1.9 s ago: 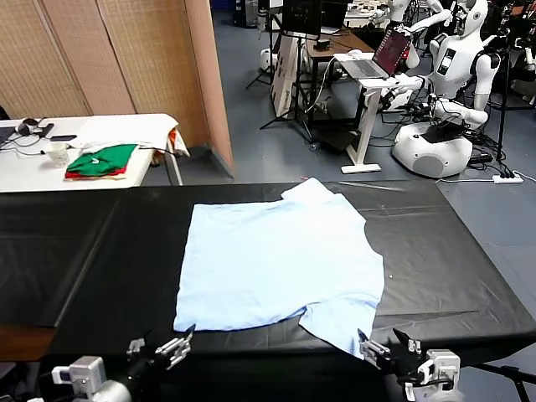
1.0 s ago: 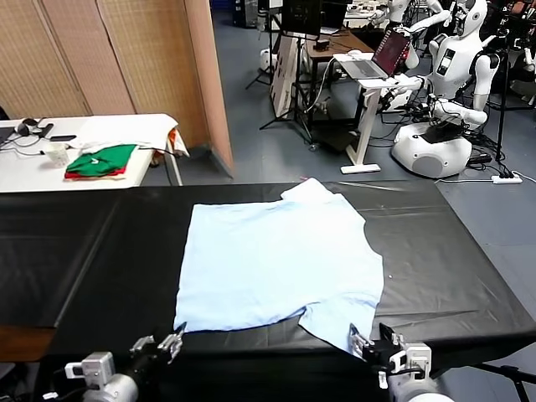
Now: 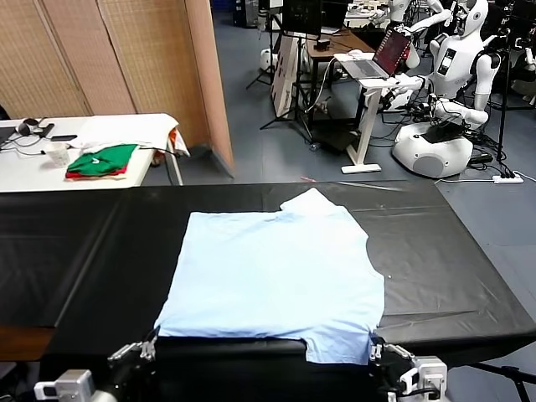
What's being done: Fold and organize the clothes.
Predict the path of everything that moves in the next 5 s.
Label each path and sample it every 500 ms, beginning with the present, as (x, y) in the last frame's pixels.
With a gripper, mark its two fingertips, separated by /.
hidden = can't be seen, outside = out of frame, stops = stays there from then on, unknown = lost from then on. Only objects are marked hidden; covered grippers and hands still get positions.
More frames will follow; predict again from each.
light blue T-shirt: (278, 276) (276, 261) (276, 253) (276, 251) (276, 250) (276, 250) (276, 250) (276, 250) (274, 252) (271, 260) (267, 273)
robot's left gripper: (163, 319)/(166, 319) (164, 284)/(167, 284) (179, 272)/(183, 272) (183, 262)/(186, 262) (181, 256)/(184, 257) (168, 265)/(200, 270) (172, 288)/(204, 293) (174, 293)/(198, 296) (177, 294)/(180, 294) (165, 301)/(168, 301) (157, 328)/(160, 328)
robot's right gripper: (366, 311)/(362, 311) (360, 266)/(357, 266) (355, 253)/(352, 253) (352, 247)/(349, 247) (347, 247)/(342, 247) (375, 260)/(342, 265) (388, 277)/(355, 281) (375, 277)/(362, 278) (373, 283)/(370, 284) (379, 296)/(376, 296) (378, 306)/(375, 306)

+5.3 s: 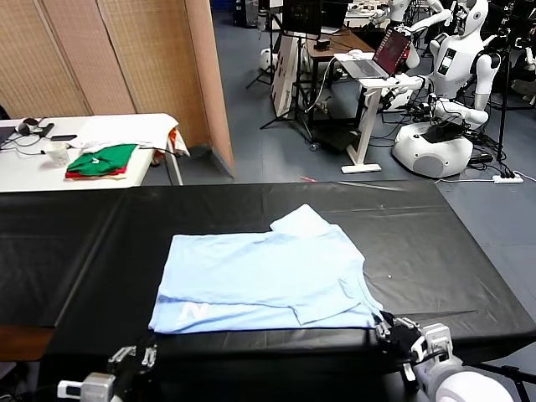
robot's left gripper: (145, 335)/(165, 336) (138, 319)/(177, 320) (158, 257)/(189, 255) (160, 226)/(188, 225) (160, 231)/(187, 230) (165, 236)/(189, 235) (177, 240)/(180, 240) (177, 233)/(180, 233) (173, 236)/(177, 236) (166, 239)/(193, 237) (179, 236)/(181, 236)
robot's right gripper: (385, 308)/(360, 314) (386, 267)/(351, 274) (370, 217)/(339, 222) (347, 202)/(320, 207) (341, 207)/(315, 212) (336, 215)/(312, 220) (324, 219)/(322, 219) stops

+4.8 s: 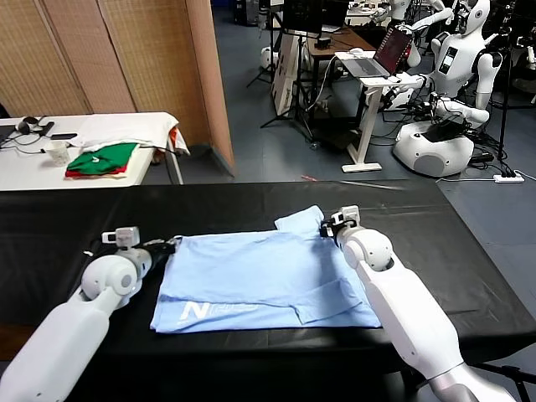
light blue T-shirt: (265, 279) (265, 277) (265, 276) (266, 285) (267, 293) stops
robot's left gripper: (176, 238)/(184, 237) (176, 231)/(178, 231) (171, 234)/(174, 234) (174, 250)/(177, 251) (169, 271)/(172, 272) (165, 288)/(168, 288) (145, 306)/(169, 308) (144, 281)/(179, 279) (151, 267)/(181, 263) (149, 274)/(177, 270) (169, 273)/(171, 273)
robot's right gripper: (323, 217)/(321, 218) (328, 212)/(326, 212) (340, 211)/(337, 212) (353, 238)/(350, 238) (352, 274)/(349, 275) (351, 276)/(348, 276) (359, 270)/(336, 278) (363, 248)/(332, 255) (361, 249)/(332, 253) (361, 248)/(332, 250) (350, 248)/(343, 249)

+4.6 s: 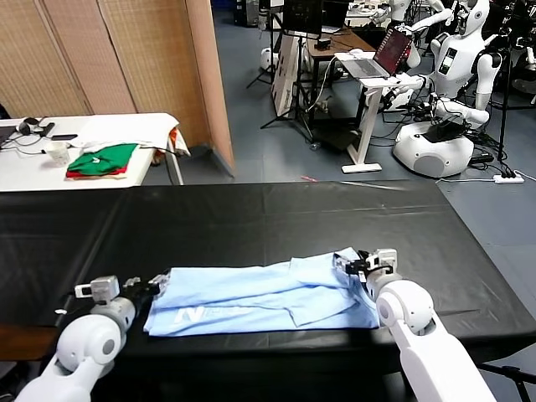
light blue T-shirt: (264, 297) (264, 294) (265, 290) (265, 290) (266, 288) (268, 284) (270, 281) (270, 281) (271, 281) (272, 281) (250, 280)
robot's left gripper: (153, 274)/(176, 271) (169, 272)/(172, 271) (154, 261)/(172, 259) (164, 259)/(193, 255) (178, 261)/(188, 259) (180, 248)/(182, 248) (170, 249)/(187, 248) (160, 265)/(190, 263) (174, 273)/(186, 272) (183, 276)/(189, 275) (168, 266)/(172, 266)
robot's right gripper: (361, 249)/(333, 251) (348, 249)/(344, 249) (346, 250)/(342, 250) (345, 250)/(342, 251) (345, 249)/(342, 249) (354, 247)/(350, 247) (362, 235)/(339, 238) (379, 234)/(348, 237) stops

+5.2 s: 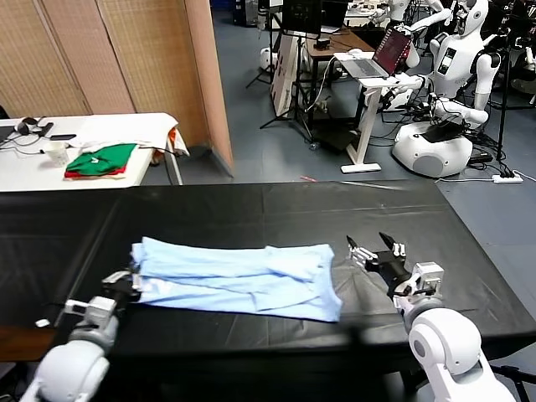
light blue T-shirt: (235, 280) (233, 280) (243, 281) (256, 281) (259, 281) stops
robot's left gripper: (144, 259)/(149, 260) (141, 260)/(146, 260) (221, 264)/(225, 264) (272, 265)/(276, 265) (288, 259)/(292, 258) (293, 267)/(312, 267) (264, 242)/(296, 247) (217, 247)/(250, 252) (206, 252)/(239, 256) (198, 254)/(231, 258) (196, 260)/(228, 264)
robot's right gripper: (380, 230)/(346, 233) (383, 234)/(349, 236) (401, 246)/(366, 246) (394, 251)/(359, 253) (391, 256)/(356, 258) (383, 260)/(349, 264) (342, 263)/(311, 273) (304, 262)/(274, 275) (317, 272)/(288, 290) (331, 289)/(300, 307) (321, 272)/(290, 287)

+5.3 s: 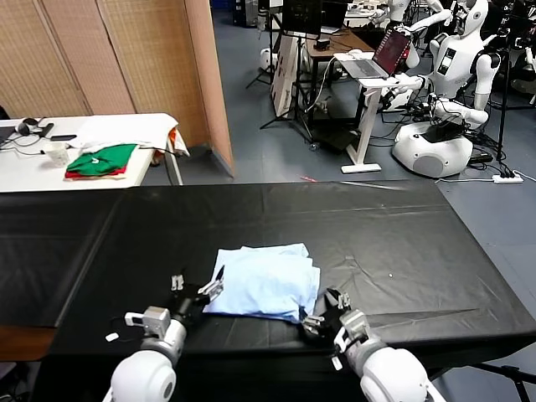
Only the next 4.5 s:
light blue T-shirt: (263, 282) (264, 283) (264, 283) (264, 284) (243, 284) (177, 277) (111, 256) (149, 269) (207, 284) (219, 288)
robot's left gripper: (196, 262)/(228, 266) (198, 270)/(227, 269) (205, 276)/(230, 271) (218, 276)/(228, 273) (210, 274)/(213, 274) (148, 259)/(152, 260) (83, 219)/(88, 221) (171, 250)/(175, 251) (256, 270)/(270, 273) (223, 236)/(258, 251)
robot's right gripper: (327, 289)/(298, 306) (340, 260)/(306, 271) (355, 257)/(320, 265) (354, 254)/(319, 262) (356, 253)/(320, 261) (352, 260)/(317, 267) (350, 260)/(316, 266) (355, 261)/(320, 267) (339, 267)/(307, 273) (305, 285)/(276, 290)

